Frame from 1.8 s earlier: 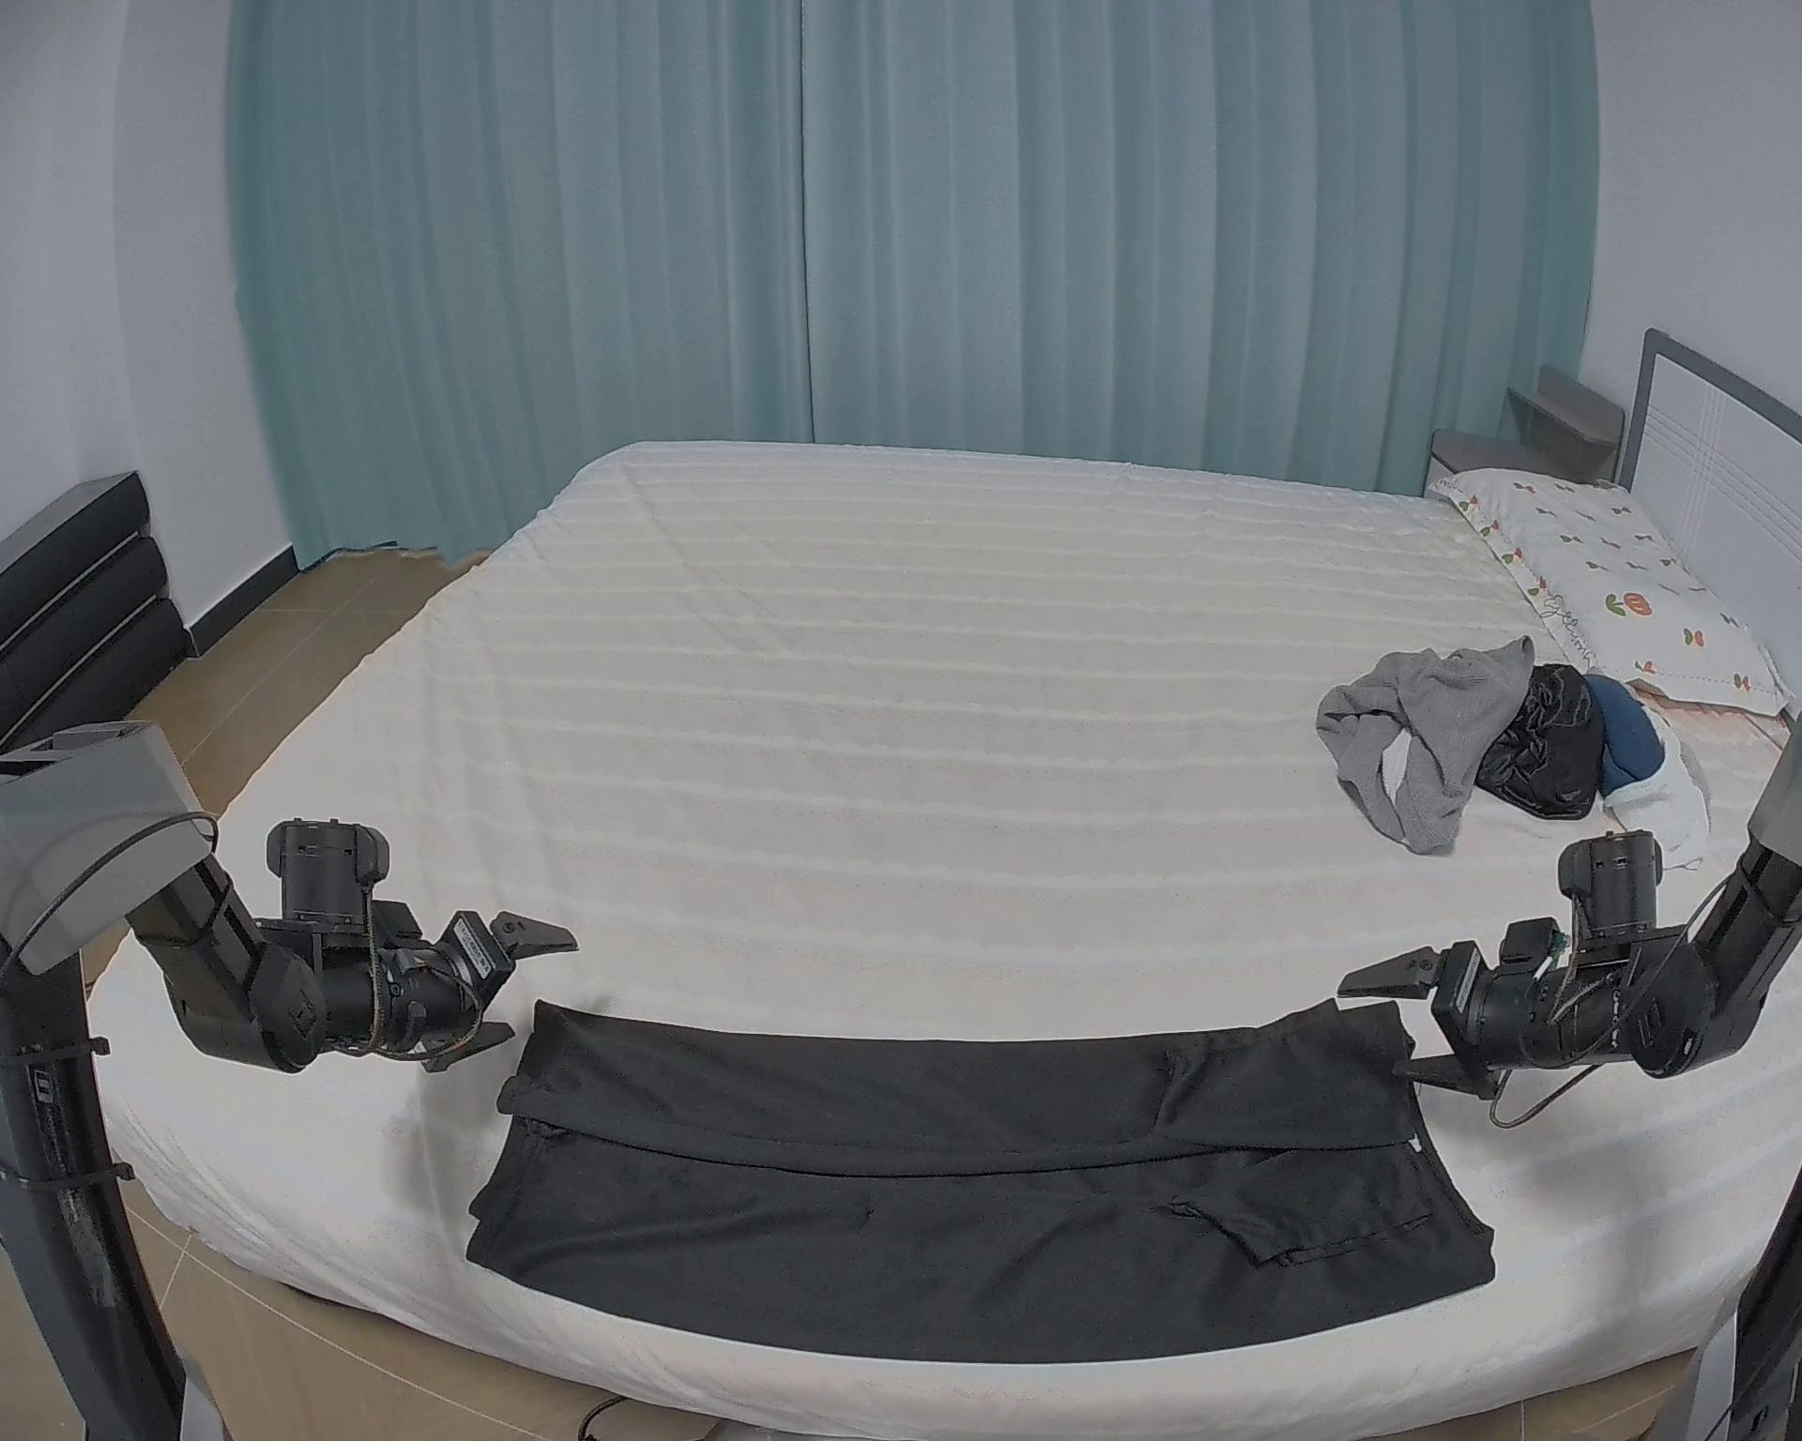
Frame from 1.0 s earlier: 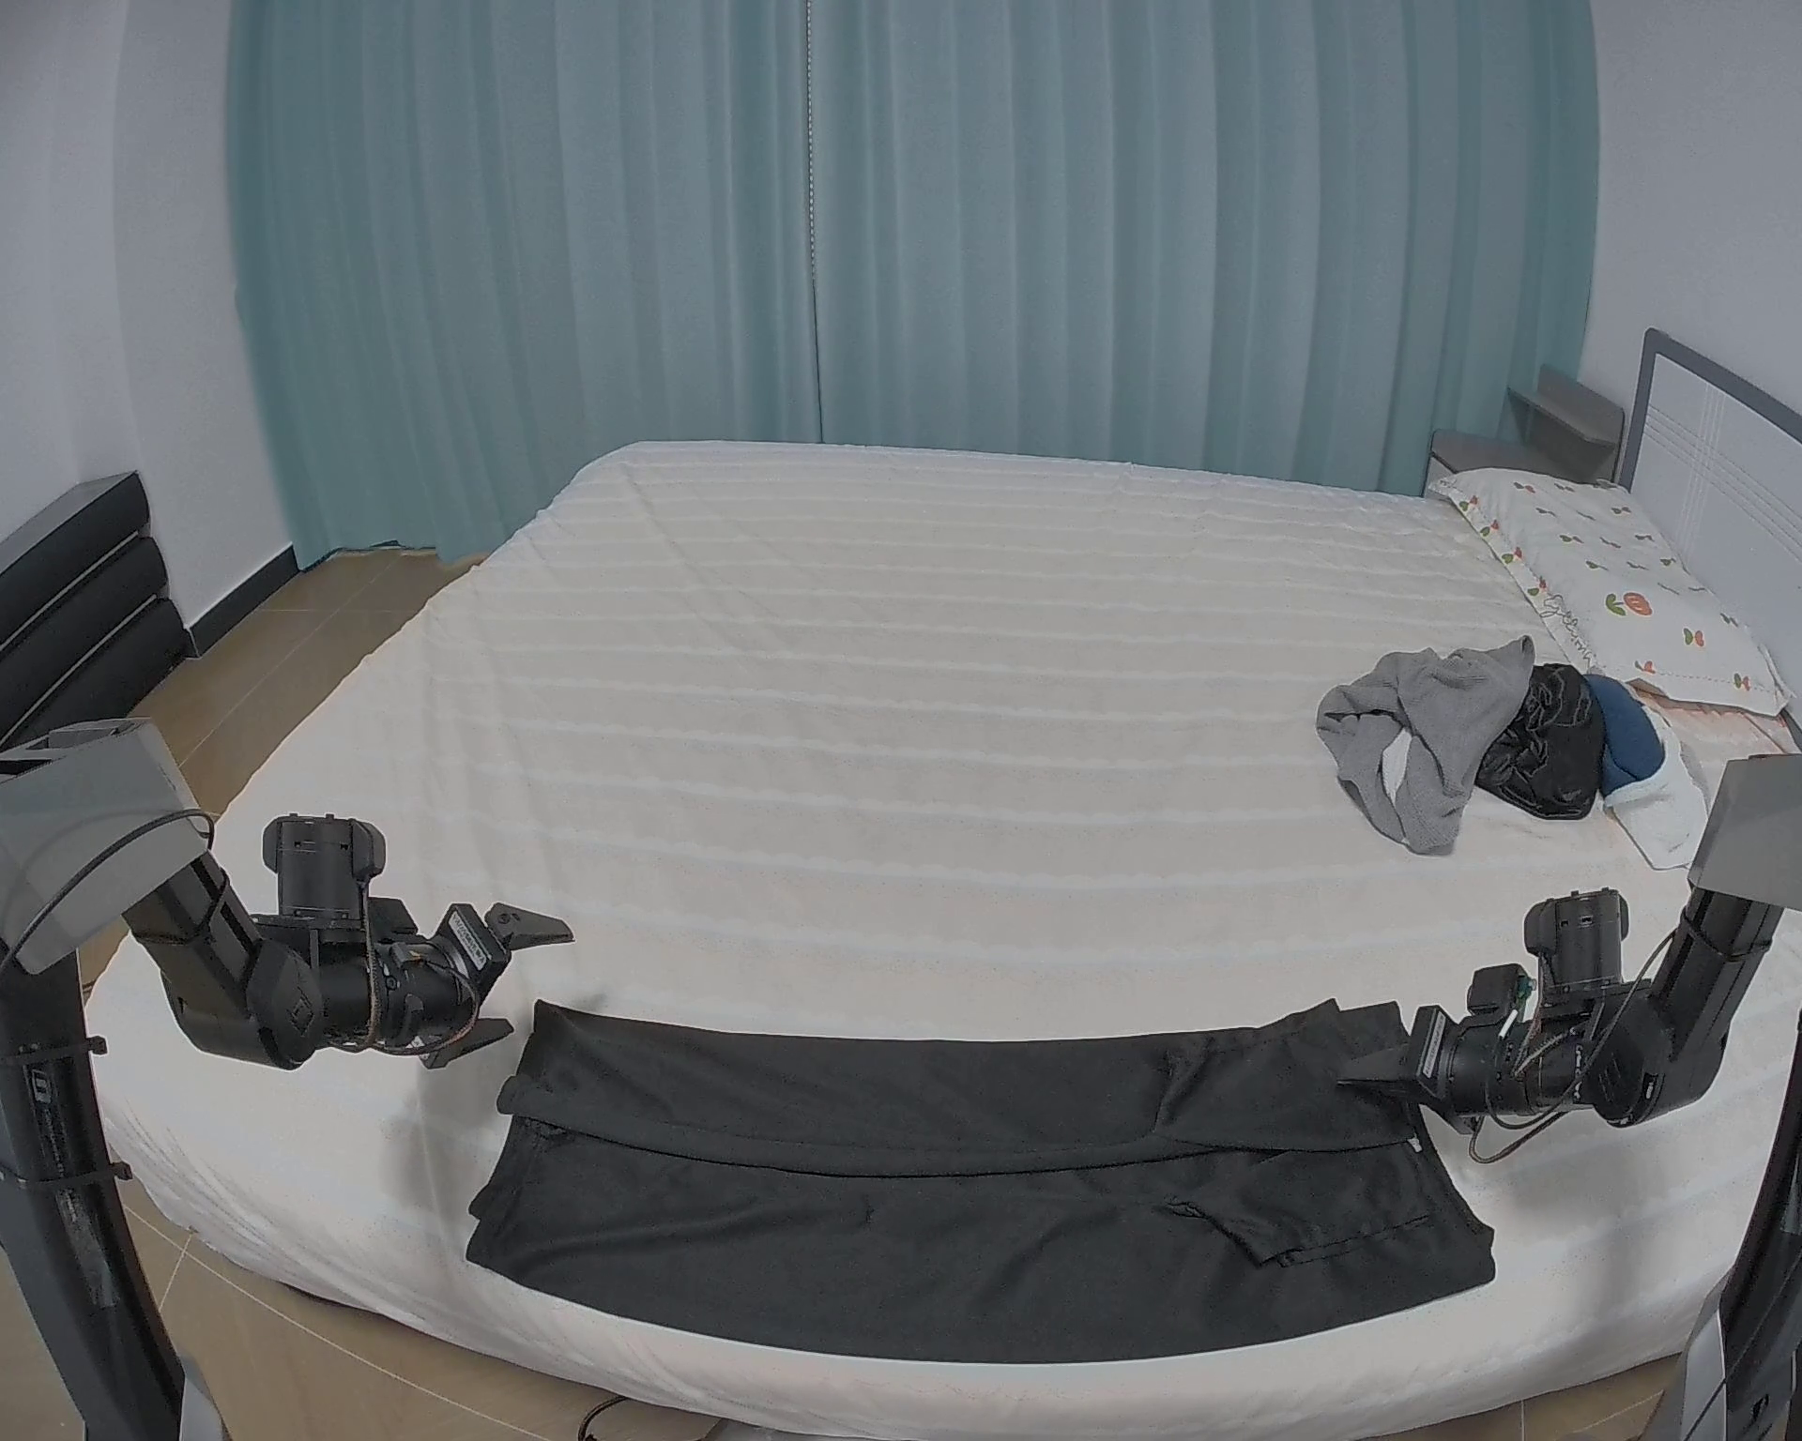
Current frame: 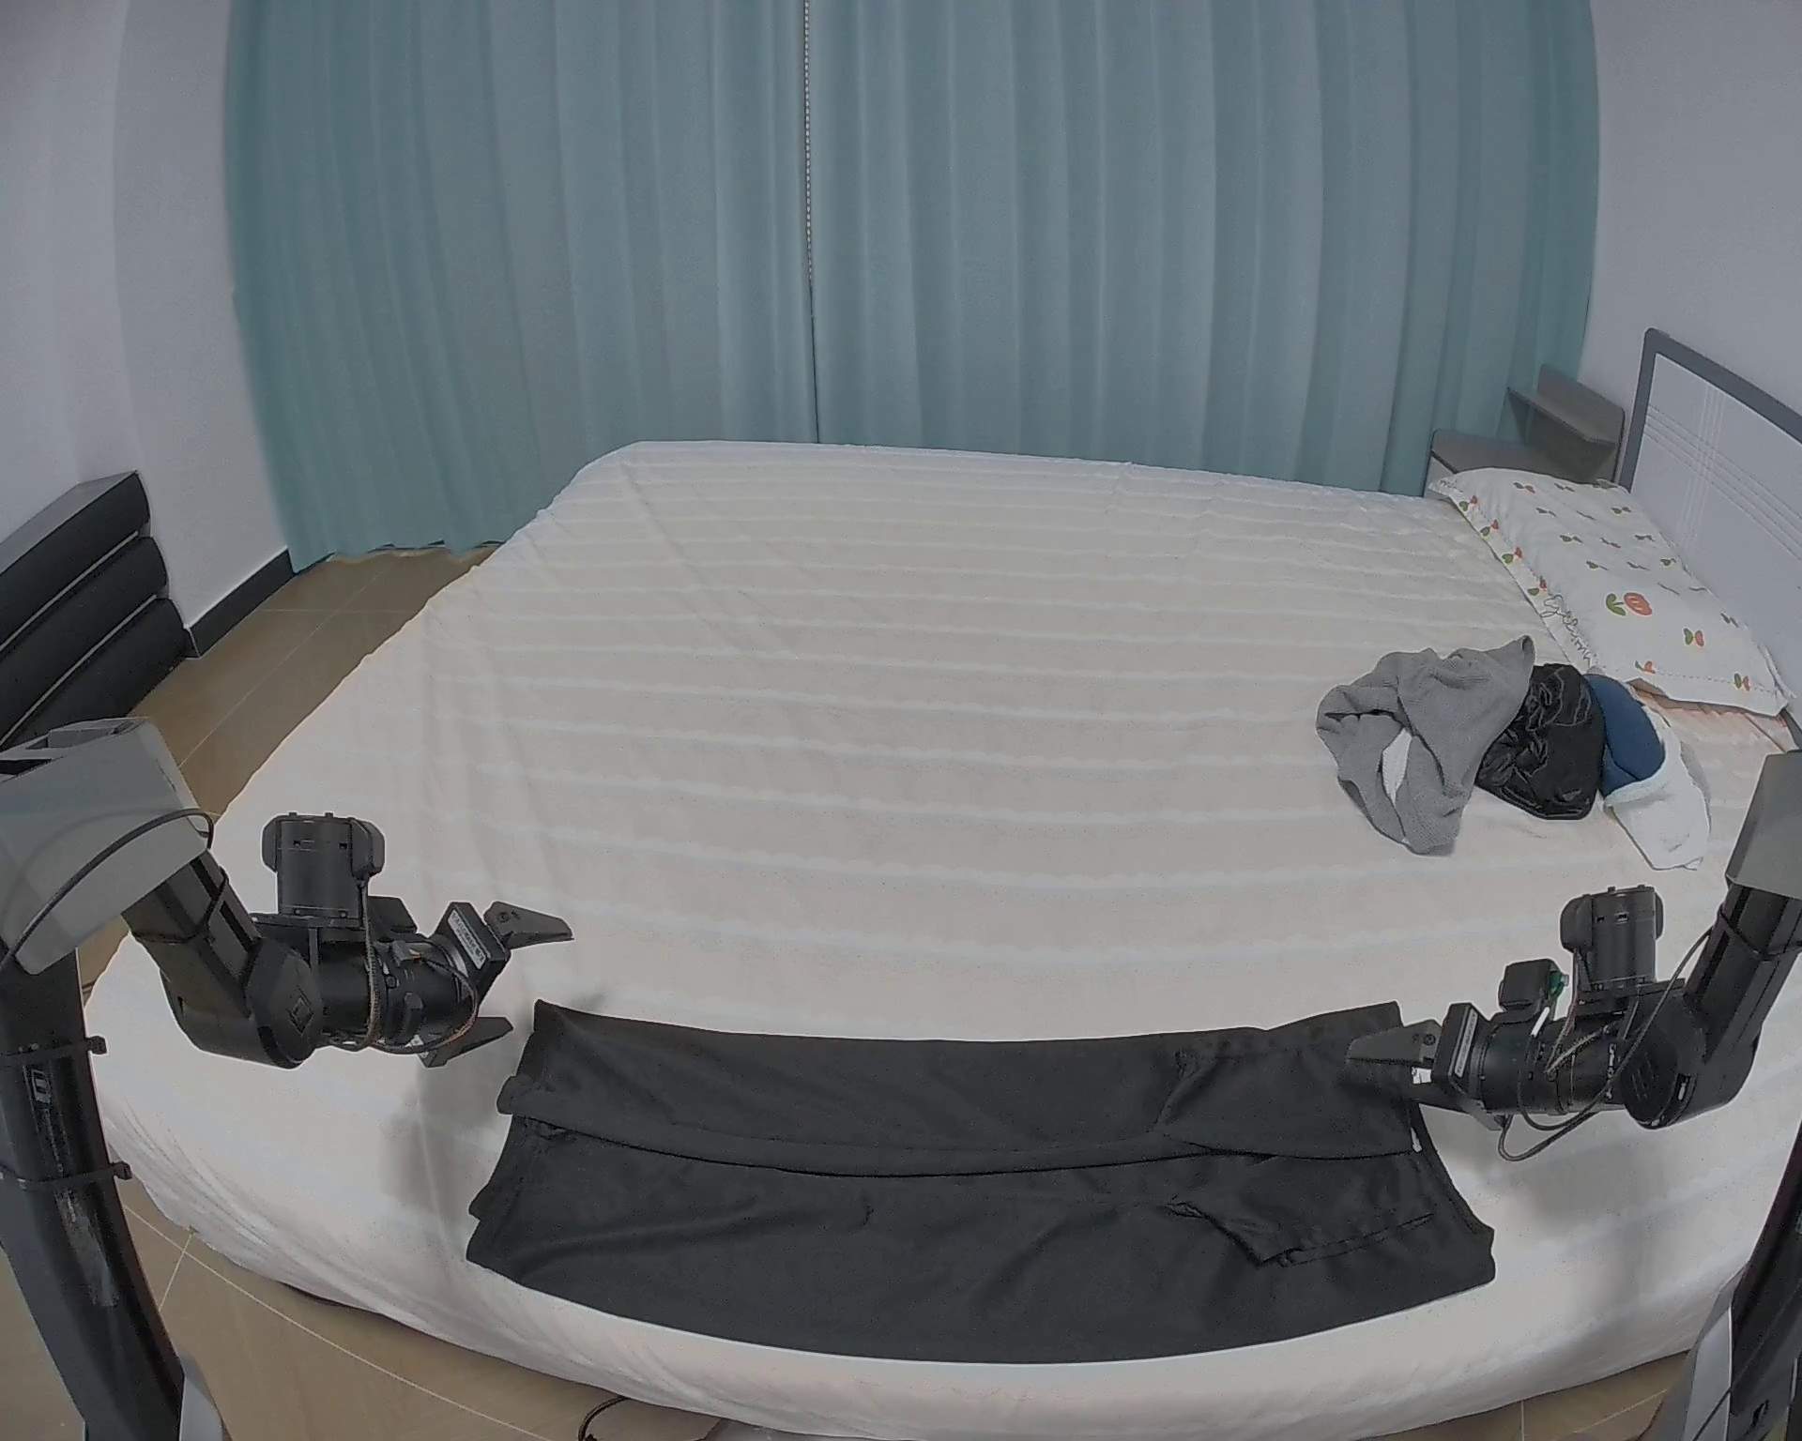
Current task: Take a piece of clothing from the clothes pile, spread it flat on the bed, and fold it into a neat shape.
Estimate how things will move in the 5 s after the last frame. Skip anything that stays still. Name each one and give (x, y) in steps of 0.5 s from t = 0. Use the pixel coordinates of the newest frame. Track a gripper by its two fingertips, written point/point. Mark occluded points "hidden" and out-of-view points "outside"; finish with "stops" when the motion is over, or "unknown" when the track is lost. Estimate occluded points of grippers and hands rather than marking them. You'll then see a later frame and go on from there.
black garment: (980, 1188) (980, 1183) (971, 1119) (966, 1098) stops
robot's left gripper: (507, 1023)/(565, 934) (485, 1017)/(536, 917) (471, 1070)/(520, 965) (473, 1080)/(521, 977) stops
robot's right gripper: (1356, 1041)/(1408, 1080) (1336, 1026)/(1397, 1092) (1329, 1069)/(1386, 1162) (1302, 1069)/(1346, 1166) (1303, 1091)/(1346, 1190) (1300, 1061)/(1339, 1163) (1294, 1057)/(1329, 1149) (1316, 1107)/(1318, 1112) (1321, 1142)/(1323, 1147) (1307, 1158)/(1331, 1196) (1343, 1051)/(1388, 1148)

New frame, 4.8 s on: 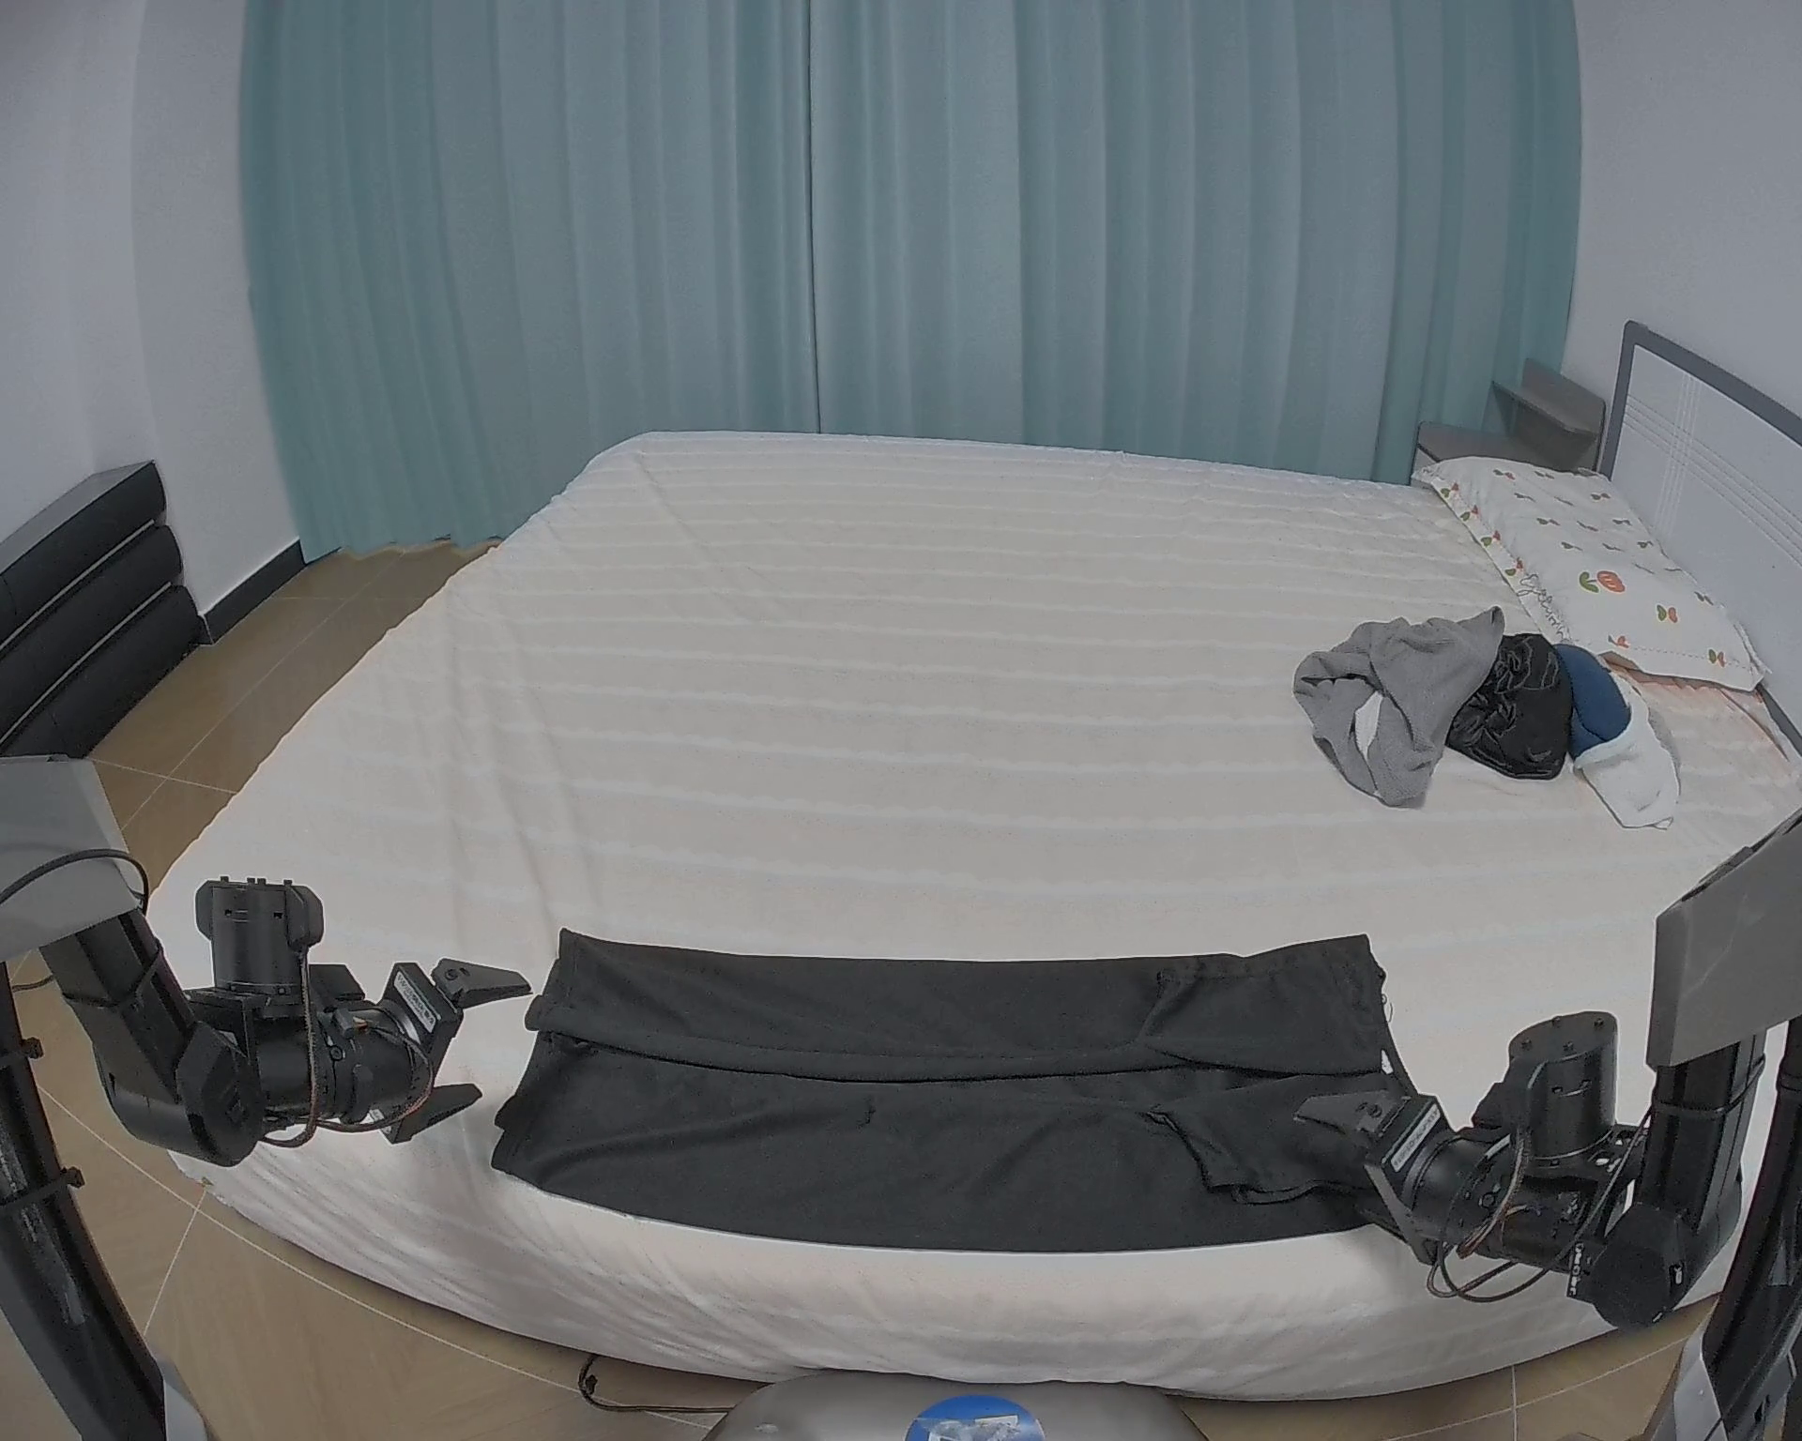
black garment: (966, 1098) (966, 1098) (966, 1098) (966, 1100) (968, 1114) (970, 1129) stops
robot's left gripper: (476, 1089)/(524, 988) (476, 1088)/(524, 986) (476, 1088)/(524, 986) (476, 1089)/(524, 987) (473, 1081)/(520, 979) (477, 990)/(525, 890) (534, 979)/(600, 904) (539, 989)/(544, 985) (530, 980)/(534, 975) (501, 1003)/(561, 941) (493, 1053)/(571, 979)
robot's right gripper: (1309, 1101)/(1362, 1192) (1357, 1032)/(1399, 1131) (1293, 1040)/(1334, 1136) (1314, 1057)/(1355, 1152) (1364, 1018)/(1395, 1121) (1365, 1015)/(1396, 1119) (1360, 1021)/(1392, 1124) stops

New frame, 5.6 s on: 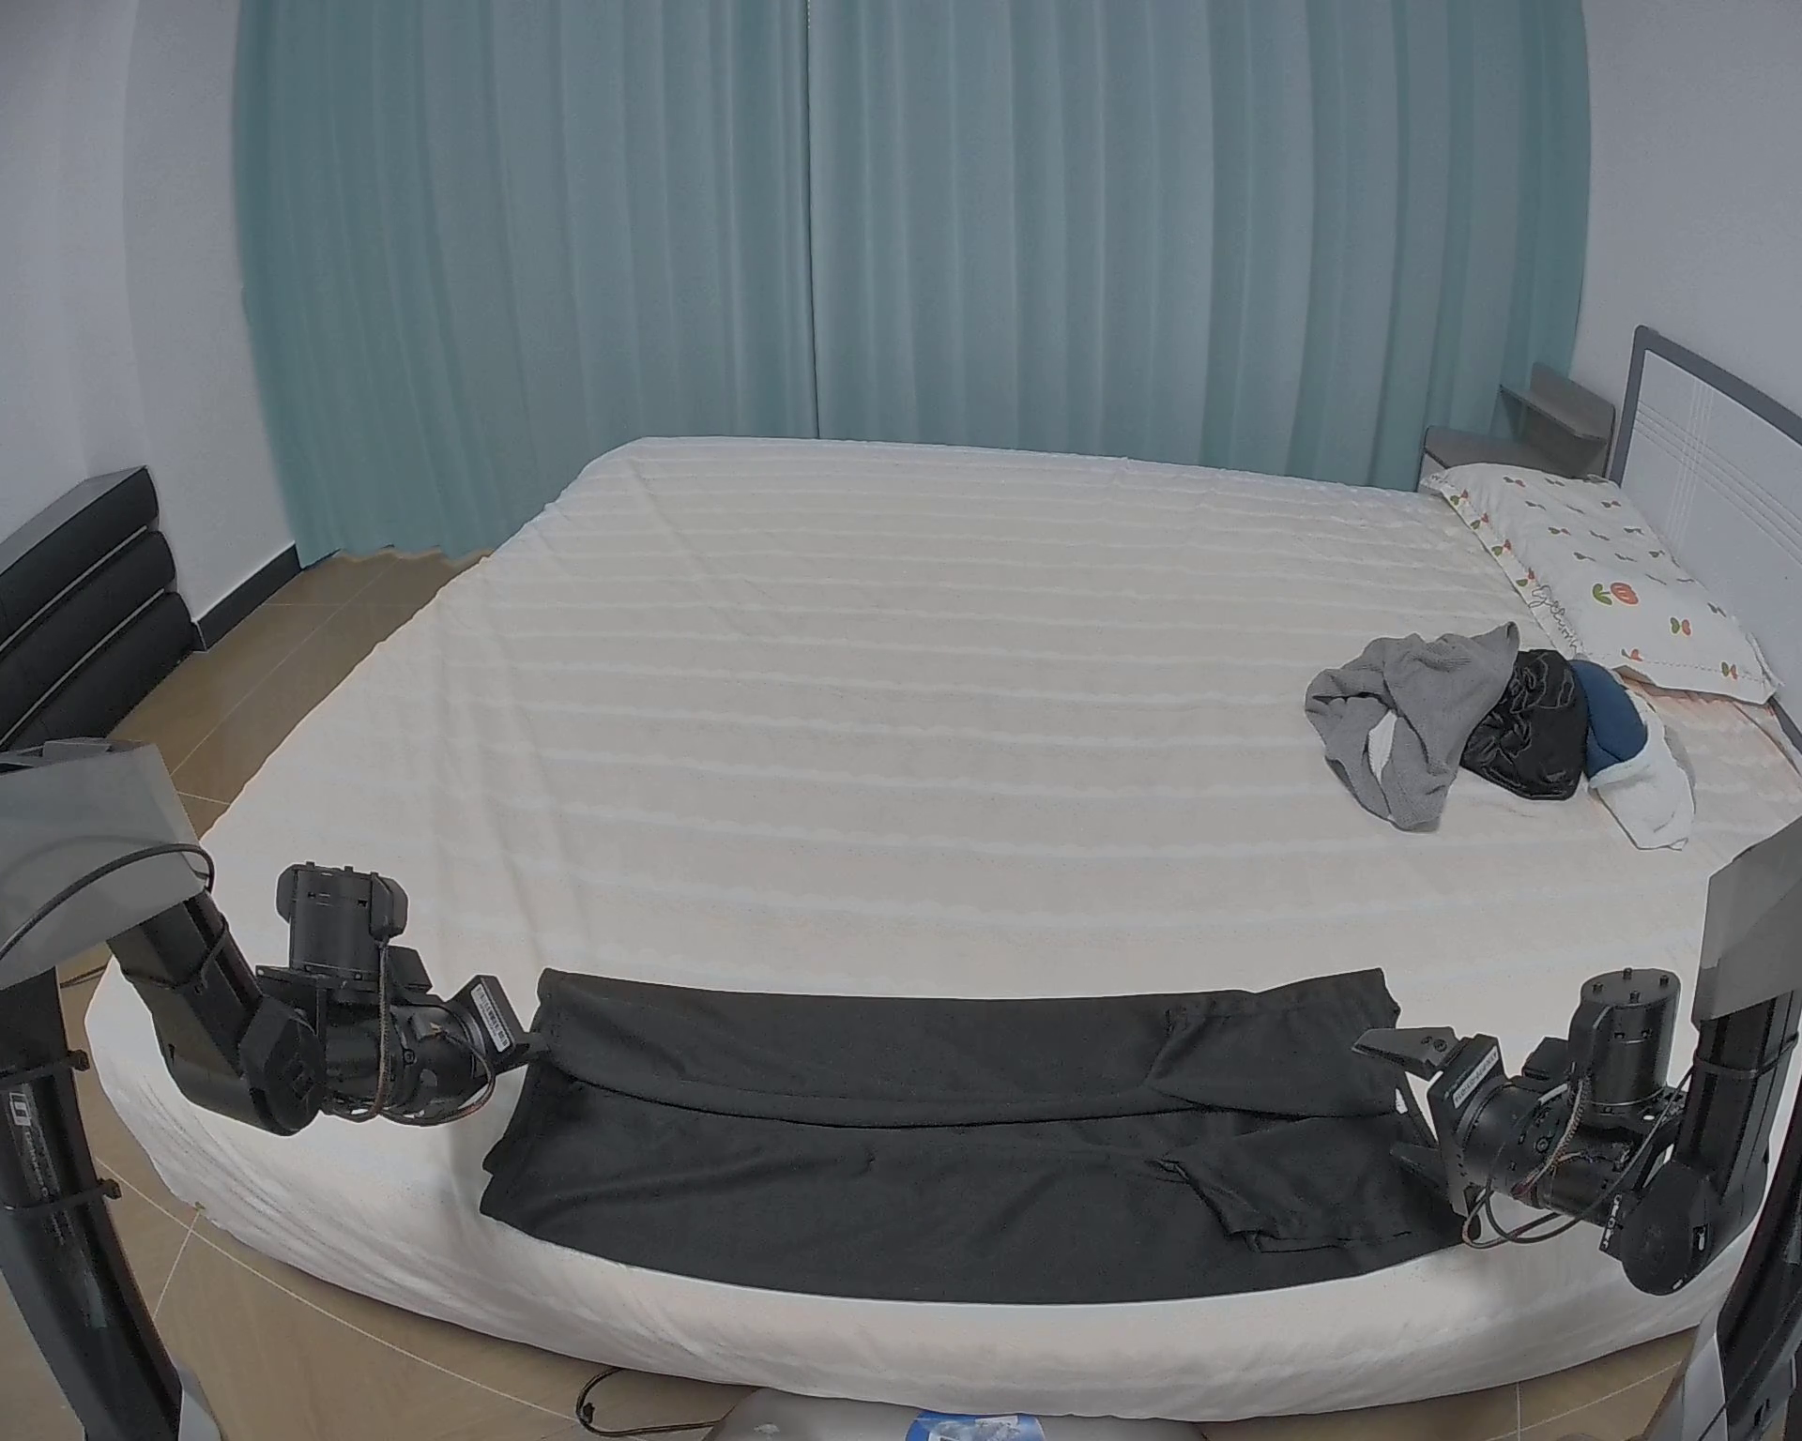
robot's left gripper: (537, 1052)/(542, 1048) (519, 1035)/(524, 1031) (516, 1069)/(521, 1066) (486, 1103)/(563, 1059) (500, 1027)/(583, 954) (554, 1001)/(559, 996) (544, 978)/(548, 973) (511, 1025)/(584, 948) (533, 1039)/(614, 998) (530, 1076)/(617, 1063) (559, 1065)/(566, 1064)

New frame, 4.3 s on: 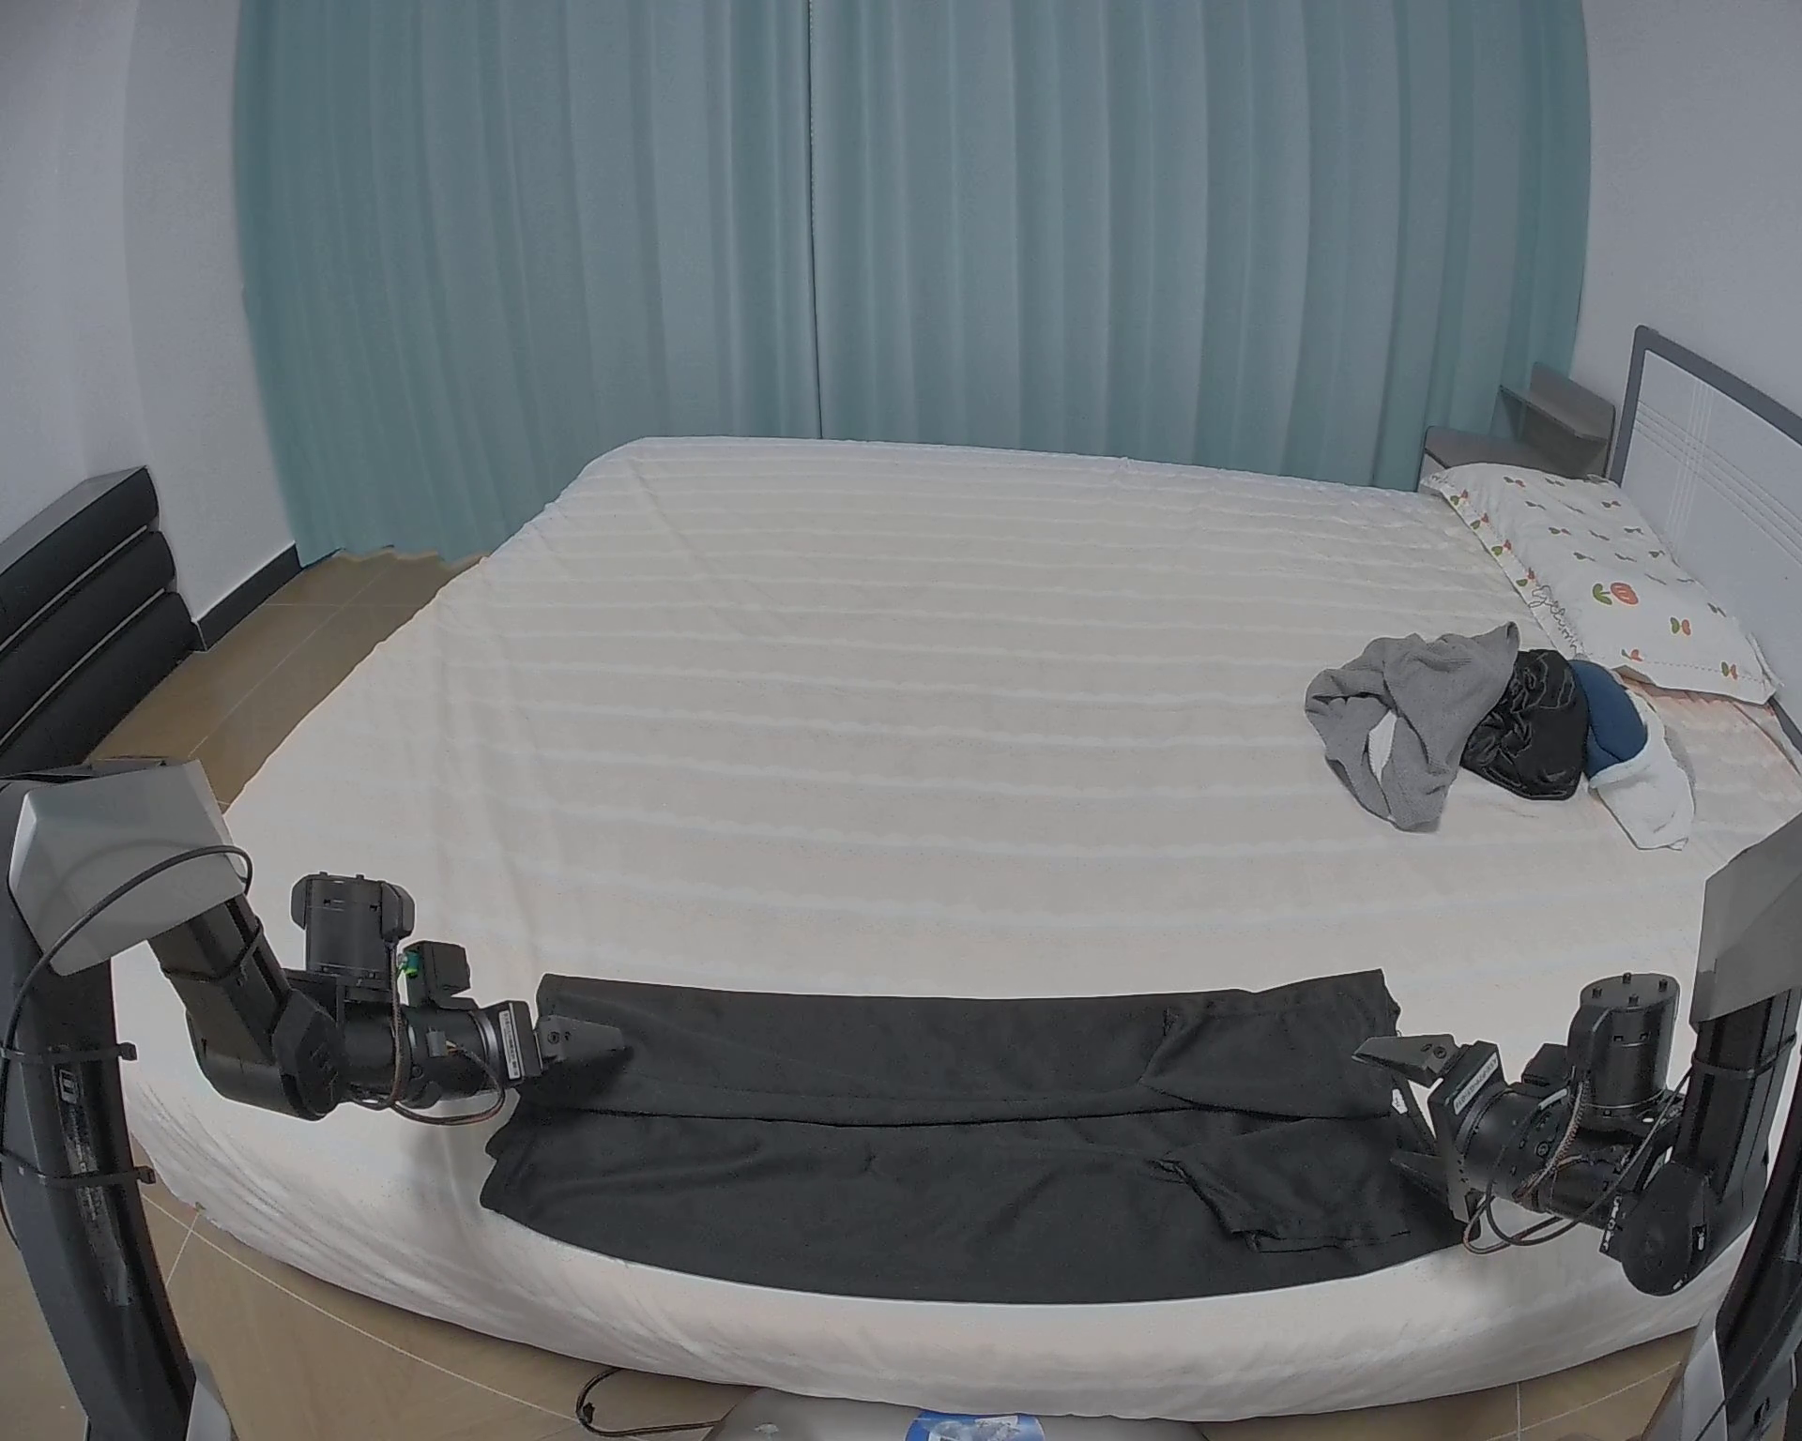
black garment: (971, 1140) (971, 1139) (971, 1137) (964, 1123) (954, 1106) (942, 1094) (926, 1104) stops
robot's left gripper: (532, 1061)/(617, 1041) (560, 1077)/(580, 1073) (550, 1046)/(557, 1044) (550, 1022)/(556, 1020) (568, 991)/(574, 987) (564, 980)/(571, 977) (524, 979)/(531, 975) (478, 1023)/(567, 990) (514, 1011)/(520, 1010) (514, 990)/(520, 988) (518, 995)/(523, 994)

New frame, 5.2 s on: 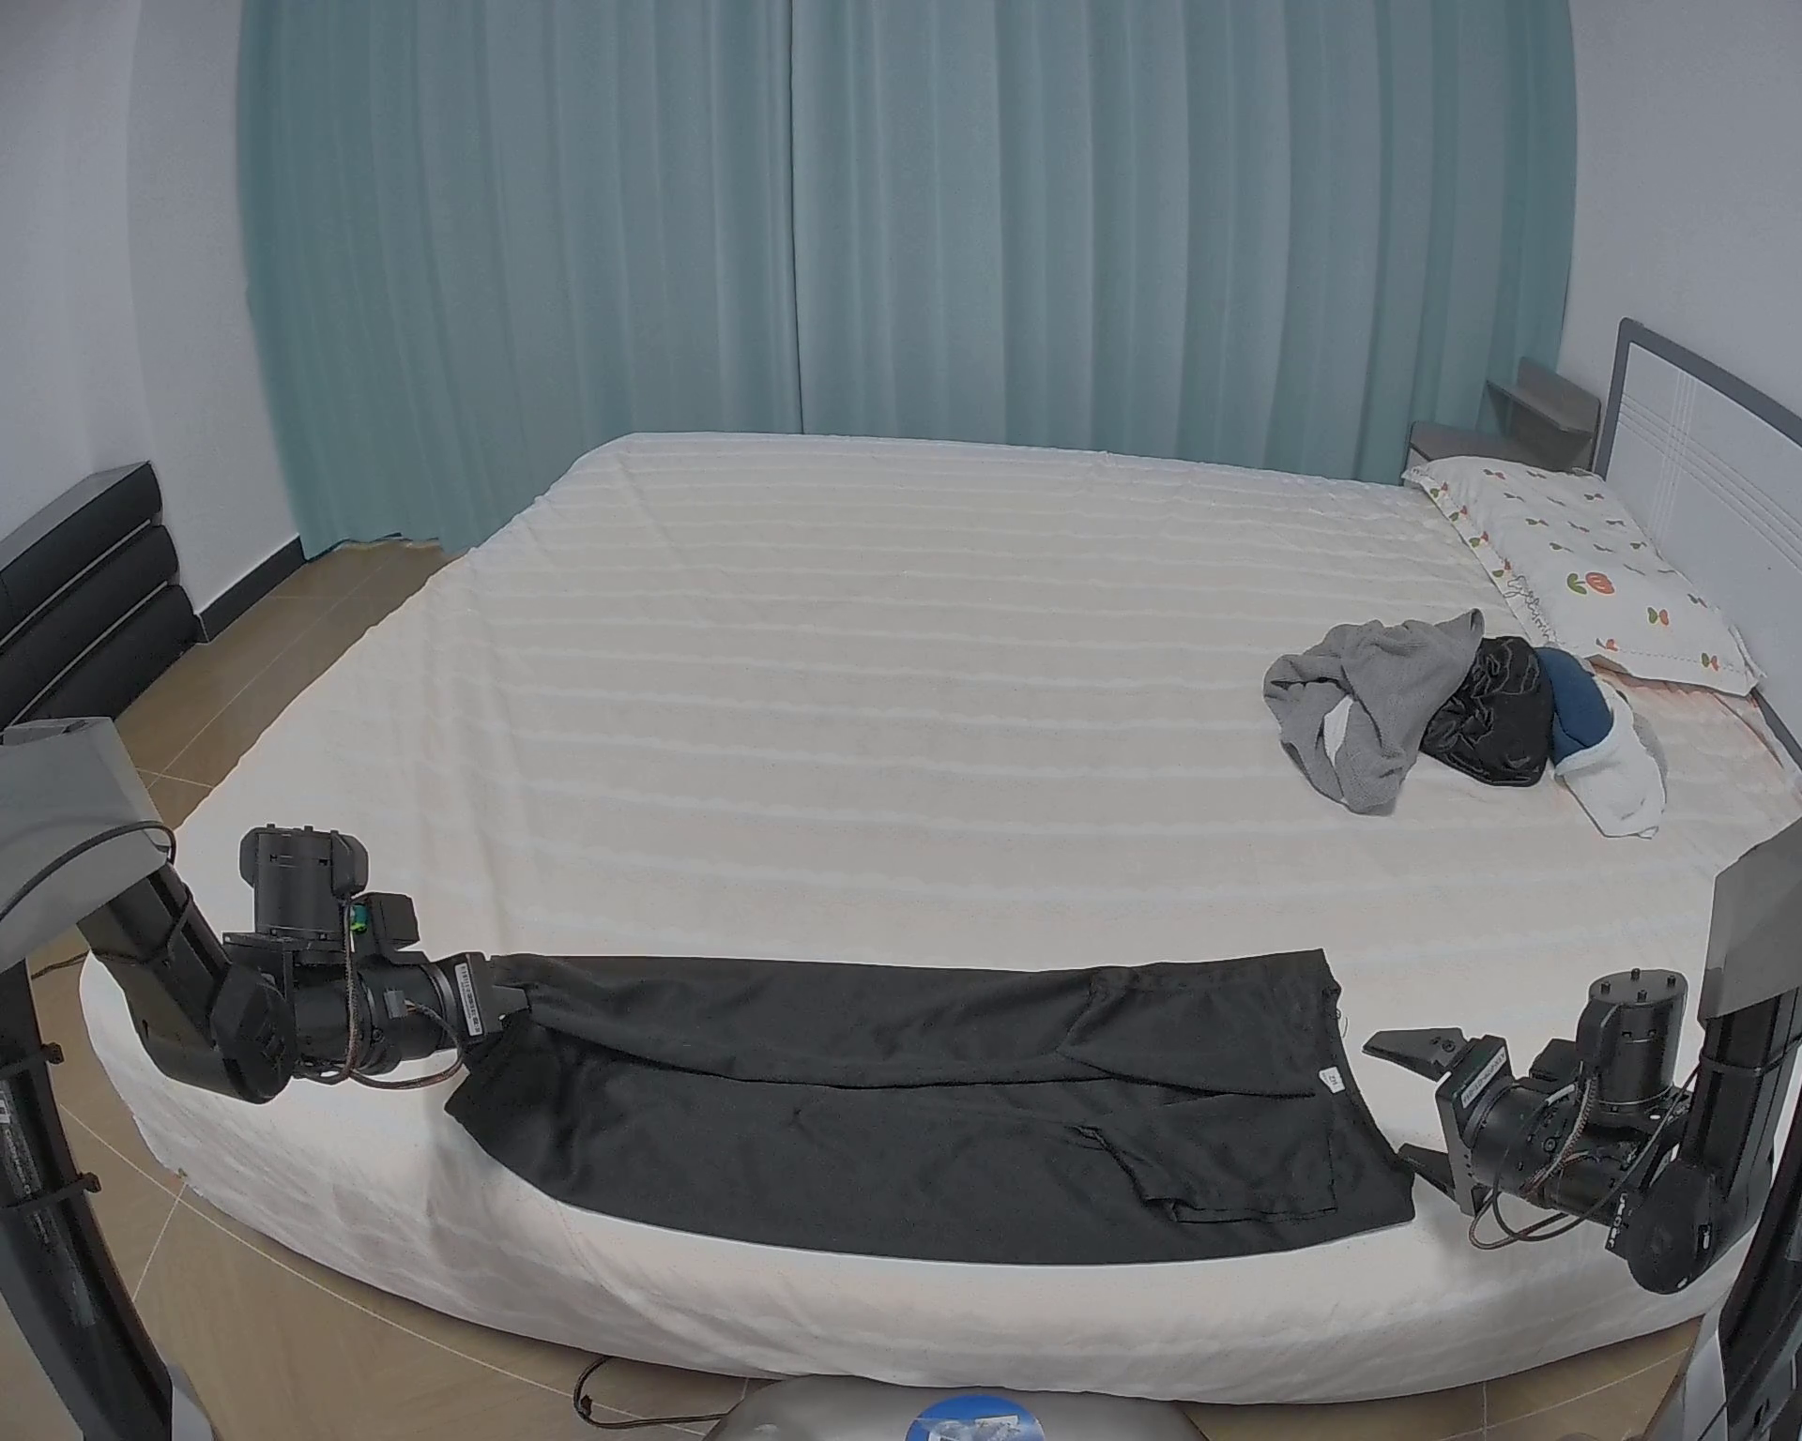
black garment: (924, 1106) (925, 1106) (926, 1106) (926, 1105) (926, 1101) (929, 1067) (927, 1060) (890, 1066) (841, 1073) (834, 1081) (839, 1089)
robot's left gripper: (515, 1003)/(521, 1001) (502, 1016)/(515, 1013) (480, 1029)/(574, 1009) (536, 1030)/(544, 1028) (528, 1017)/(535, 1015) (537, 987)/(544, 984) (586, 961)/(594, 959) (688, 950)/(697, 948) (814, 937)/(823, 936) (919, 994)/(929, 994) (920, 1006)/(1029, 994)

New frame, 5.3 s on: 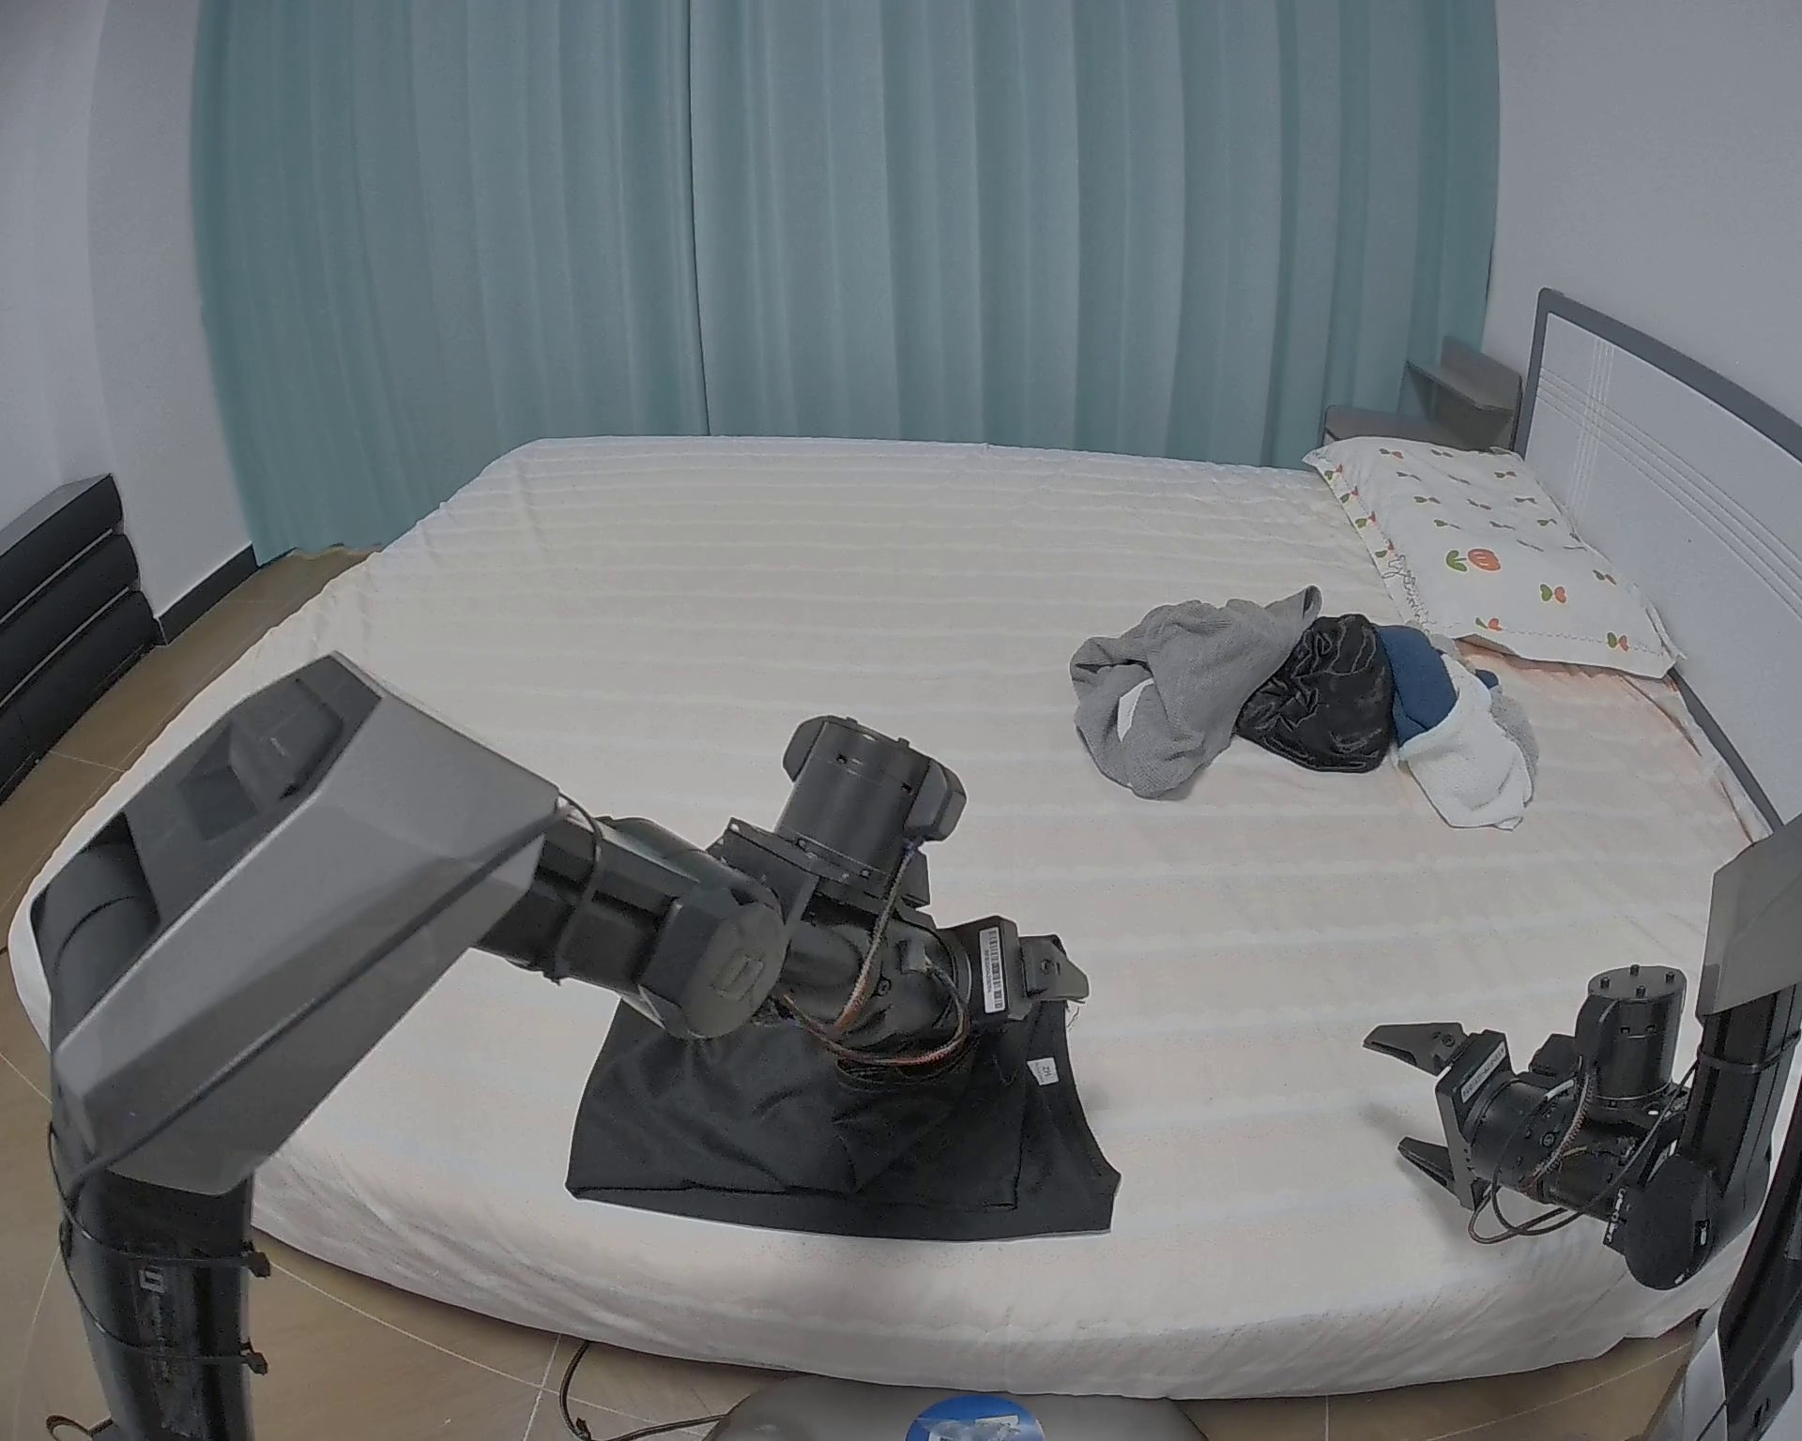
black garment: (839, 1089) (842, 1089) (850, 1084) (980, 1079) (1109, 1075) (1133, 1086) (1135, 1089) (1135, 1089) (1135, 1094) (1139, 1126) (1140, 1136)
robot's left gripper: (930, 1018)/(1071, 988) (804, 1013)/(926, 946) (674, 1035)/(756, 935) (643, 1067)/(709, 962) (646, 1080)/(711, 978) stops
robot's right gripper: (1377, 1028)/(1407, 1132) (1376, 1029)/(1407, 1132) (1299, 1049)/(1364, 1118) (1209, 1056)/(1306, 1099) (1173, 1056)/(1283, 1089) (1168, 1060)/(1296, 1076) (1290, 1094)/(1407, 1114) (1382, 1081)/(1485, 1118) (1278, 1016)/(1380, 1065) (1136, 1072)/(1248, 1114) (1214, 960)/(1303, 1026)

